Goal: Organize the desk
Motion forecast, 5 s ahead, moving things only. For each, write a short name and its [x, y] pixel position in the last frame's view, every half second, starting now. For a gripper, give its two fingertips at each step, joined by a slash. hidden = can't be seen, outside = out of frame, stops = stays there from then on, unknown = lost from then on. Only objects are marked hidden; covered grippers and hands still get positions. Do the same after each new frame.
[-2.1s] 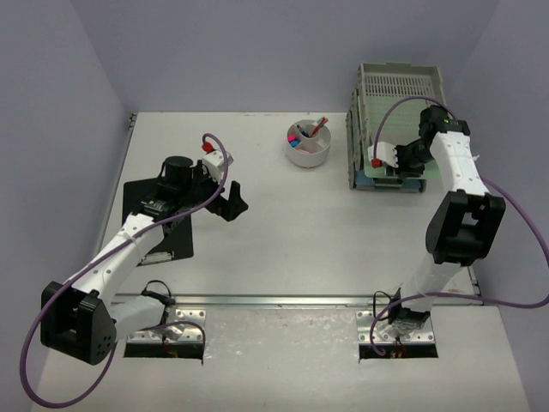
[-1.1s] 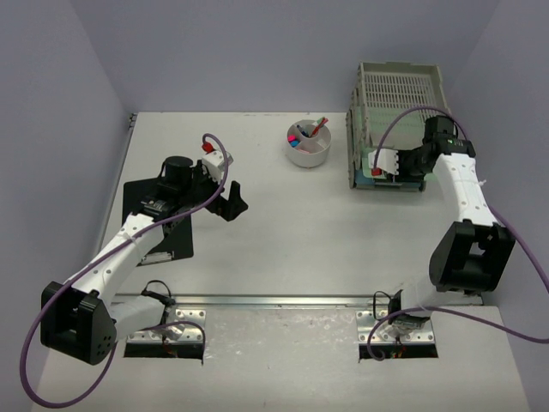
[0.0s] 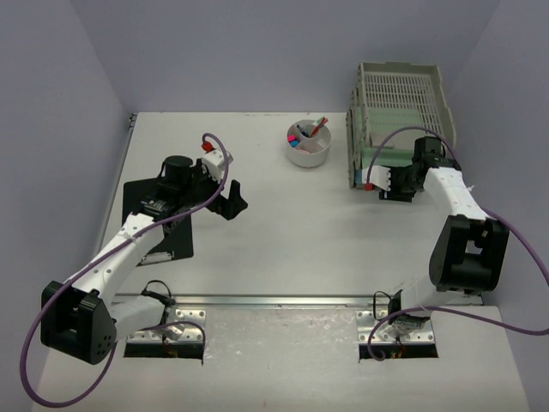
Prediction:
black clipboard: [157, 219] [157, 219] [157, 219] [157, 219] [157, 219] [157, 219] [157, 219] [172, 209] [221, 197] [245, 191] [245, 191]
robot's left gripper: [226, 188]/[246, 205] [226, 188]/[246, 205] [225, 187]/[246, 205] [211, 193]/[234, 210] [158, 235]/[172, 252] [153, 250]/[156, 272] [164, 247]/[166, 265] [184, 247]/[184, 247] [243, 226]/[243, 226] [251, 204]/[258, 219] [171, 171]/[188, 172]
robot's right gripper: [391, 196]/[391, 183] [390, 198]/[391, 170] [390, 198]/[391, 169] [390, 204]/[391, 173] [369, 228]/[368, 198] [363, 234]/[364, 203] [362, 234]/[363, 203] [362, 234]/[363, 204] [361, 234]/[363, 203] [351, 222]/[353, 192] [275, 230]/[270, 206]

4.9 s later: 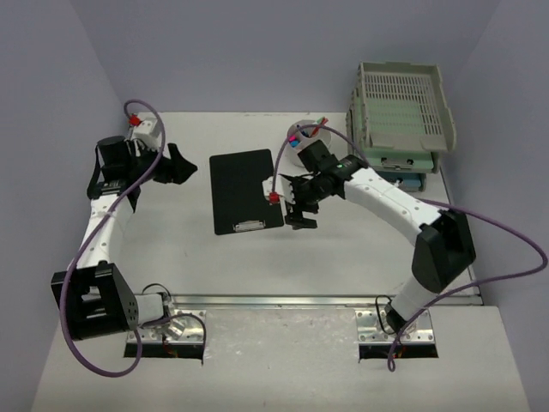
black clipboard: [245, 191] [245, 191] [245, 191] [245, 195] [245, 196] [253, 186] [260, 154] [268, 123] [316, 100] [377, 87] [414, 93]
robot's left gripper: [181, 163]/[198, 168] [178, 188]/[192, 186] [182, 186]/[194, 182] [181, 183]/[193, 180] [181, 183]/[193, 179] [177, 179]/[191, 177] [169, 181]/[189, 178] [169, 182]/[189, 179] [170, 184]/[190, 182] stops
robot's right gripper: [293, 229]/[289, 203] [254, 234]/[250, 216] [250, 237]/[247, 221] [249, 236]/[247, 228] [249, 235]/[247, 230] [256, 227]/[254, 222] [260, 219]/[258, 213] [272, 184]/[270, 178] [314, 153]/[313, 146] [370, 138]/[370, 131] [408, 139]/[408, 132]

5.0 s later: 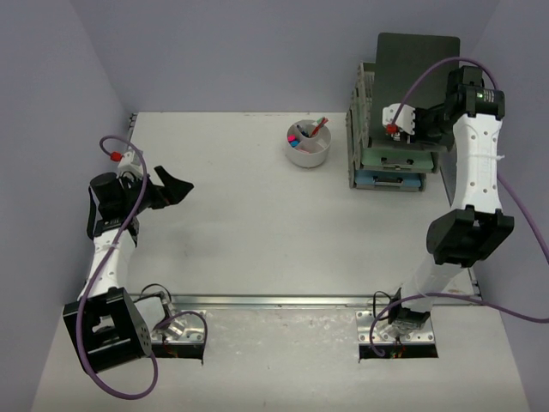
black clipboard: [414, 93] [411, 95] [410, 96] [409, 100] [406, 107] stops
robot's right gripper: [408, 139]/[408, 132] [410, 144]/[409, 138] [410, 144]/[410, 138] [411, 149]/[410, 135] [411, 145]/[411, 121] [415, 127]/[416, 115] [411, 142]/[411, 142] [411, 143]/[411, 143] [411, 140]/[411, 140] [405, 138]/[414, 122] [387, 148]/[412, 122]

